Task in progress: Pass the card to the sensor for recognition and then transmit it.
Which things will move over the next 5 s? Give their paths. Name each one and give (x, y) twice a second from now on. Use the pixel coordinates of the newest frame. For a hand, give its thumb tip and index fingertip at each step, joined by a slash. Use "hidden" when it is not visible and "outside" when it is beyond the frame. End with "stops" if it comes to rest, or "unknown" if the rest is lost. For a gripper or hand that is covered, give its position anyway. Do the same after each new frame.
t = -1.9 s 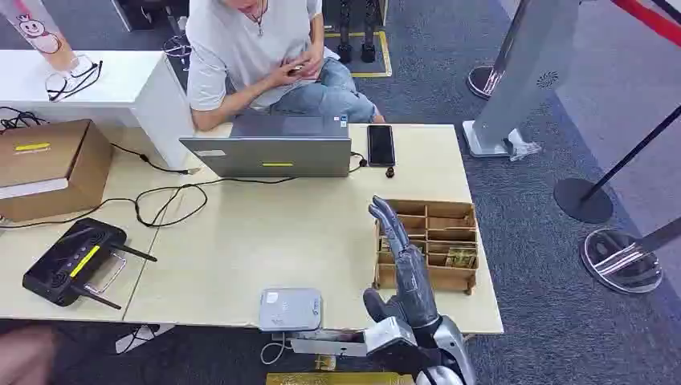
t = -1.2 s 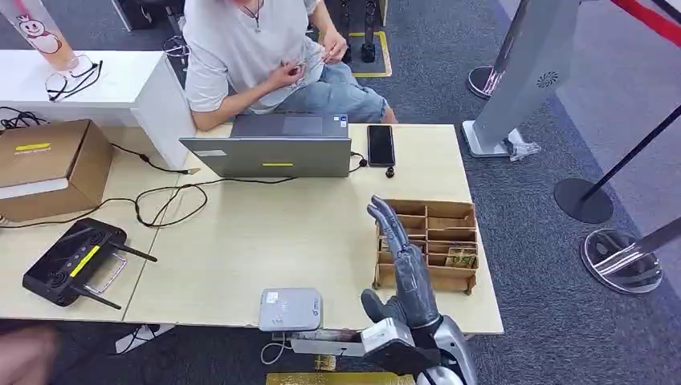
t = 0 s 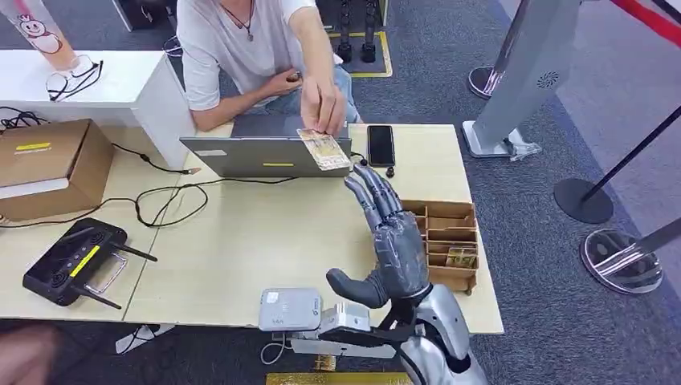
yellow printed card: (323, 149) (318, 176) (312, 204) (309, 225) (314, 218) (317, 216) (319, 218) (300, 239) (289, 266) (288, 284) (290, 296)
robot hand: (331, 275)/(347, 179) (327, 264)/(334, 179) (324, 253)/(320, 179) (322, 244)/(310, 180) (323, 227)/(317, 211) (319, 221)/(315, 211) (317, 222)/(314, 211) (303, 243)/(302, 225) (297, 267)/(296, 244) (298, 280)/(298, 260) (300, 290)/(299, 271)
human hand on the left: (295, 70)/(302, 79) (293, 71)/(301, 80) (292, 72)/(300, 81) (291, 73)/(299, 82) (292, 74)/(300, 82) (296, 74)/(304, 82) (299, 77)/(309, 84) (301, 80)/(310, 88) (300, 80)/(309, 94) stops
human hand on the right: (310, 127)/(321, 132) (303, 152)/(314, 159) (296, 178)/(307, 187) (292, 199)/(302, 208) (300, 196)/(312, 205) (330, 129)/(337, 144) (315, 73)/(330, 93) (300, 74)/(305, 91) (302, 79)/(308, 96) (307, 79)/(313, 93) (309, 79)/(314, 93)

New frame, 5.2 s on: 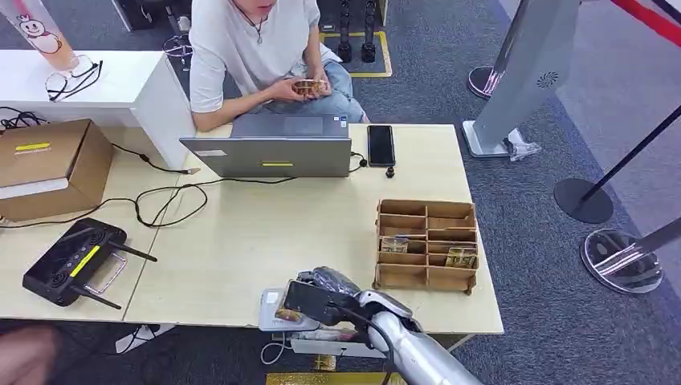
yellow printed card: (292, 301) (292, 301) (292, 301) (292, 301) (292, 301) (292, 301) (292, 297) (292, 291) (293, 284) (291, 267) (290, 249)
robot hand: (301, 295)/(300, 275) (301, 294)/(300, 275) (300, 294)/(299, 275) (300, 294)/(299, 274) (300, 294)/(299, 274) (300, 294)/(299, 274) (298, 292)/(297, 273) (295, 290)/(293, 272) (293, 288)/(289, 270) (292, 270)/(289, 253) (291, 253)/(289, 236)
human hand on the left: (300, 79)/(308, 94) (296, 75)/(306, 90) (291, 71)/(304, 85) (289, 69)/(303, 85) (293, 73)/(305, 91) (295, 77)/(306, 95) stops
human hand on the right: (310, 79)/(314, 94) (310, 75)/(314, 91) (310, 72)/(315, 88) (311, 70)/(317, 87) (312, 72)/(316, 91) (307, 77)/(314, 94) (308, 78)/(318, 92) (315, 76)/(324, 90) (321, 74)/(330, 87) (311, 75)/(318, 89) (301, 75)/(307, 90)

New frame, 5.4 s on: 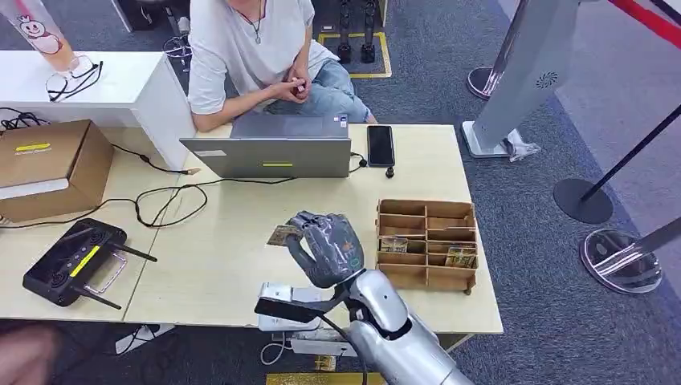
yellow printed card: (288, 235) (299, 217) (307, 200) (306, 187) (305, 175) (297, 171) (278, 125) (288, 63) (321, 72) (301, 86) (301, 90)
robot hand: (291, 238)/(289, 222) (302, 222)/(301, 208) (311, 206)/(309, 193) (310, 193)/(307, 180) (309, 182)/(306, 169) (309, 189)/(306, 157) (308, 201)/(302, 141) (303, 201)/(300, 139) (303, 201)/(305, 136) (313, 208)/(321, 144) (329, 218)/(335, 156)
human hand on the left: (298, 82)/(305, 95) (291, 77)/(301, 89) (285, 73)/(298, 84) (285, 73)/(298, 84) (284, 73)/(298, 84) (284, 73)/(298, 84) (284, 75)/(298, 86) (286, 76)/(300, 88) (292, 74)/(306, 87) stops
human hand on the right: (293, 75)/(298, 91) (302, 64)/(305, 92) (309, 67)/(308, 101) (307, 124)/(295, 142) (305, 169)/(285, 174) (300, 166)/(282, 166) (284, 120)/(273, 126) (289, 56)/(284, 79) (317, 62)/(314, 81) (297, 77)/(298, 91) (297, 77)/(297, 93)

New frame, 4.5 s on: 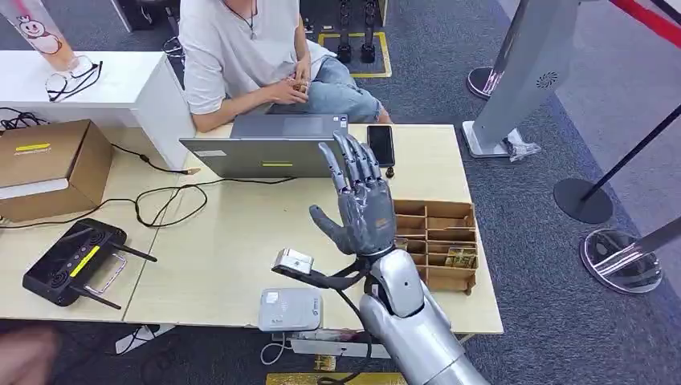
robot hand: (313, 208)/(321, 144) (329, 218)/(335, 156) (345, 228)/(348, 168) (362, 237)/(362, 180) (373, 240)/(371, 182) (384, 243)/(380, 185) (396, 247)/(390, 188) (410, 254)/(402, 194) (415, 259)/(404, 201) (406, 260)/(393, 205) (405, 256)/(392, 211)
human hand on the left: (297, 79)/(309, 94) (296, 76)/(308, 89) (295, 72)/(308, 84) (295, 69)/(308, 79) (297, 73)/(309, 82) (299, 76)/(310, 86) stops

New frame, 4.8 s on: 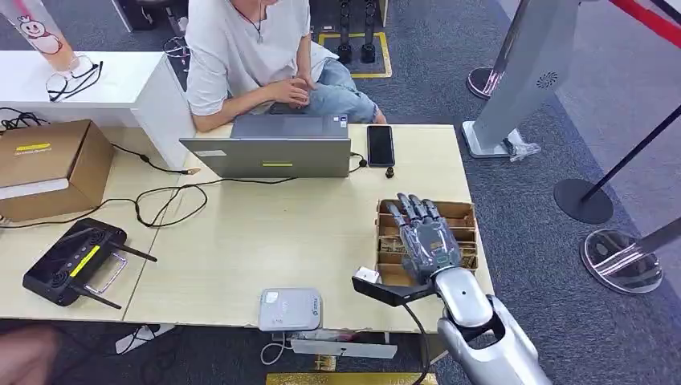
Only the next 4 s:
gold printed card: (461, 257) (461, 257) (461, 257) (461, 257) hidden (402, 207) (397, 198) (371, 179) (354, 172)
robot hand: (404, 259)/(388, 204) (406, 251)/(398, 220) (407, 248)/(402, 227) (408, 246)/(404, 225) (409, 236)/(404, 218) (407, 223)/(402, 207) (401, 212)/(397, 199) (377, 198)/(373, 187) (362, 188)/(359, 174)
human hand on the left: (300, 80)/(311, 89) (299, 78)/(310, 88) (298, 75)/(311, 86) (298, 77)/(312, 93) (298, 77)/(310, 95) (294, 76)/(304, 92) (288, 77)/(298, 89) stops
human hand on the right: (299, 77)/(302, 94) (299, 77)/(302, 94) (299, 77)/(302, 94) (299, 78)/(303, 95) (298, 77)/(304, 95) (315, 62)/(321, 89) (310, 10)/(301, 47) (330, 62)/(370, 77) (354, 162)/(340, 182)

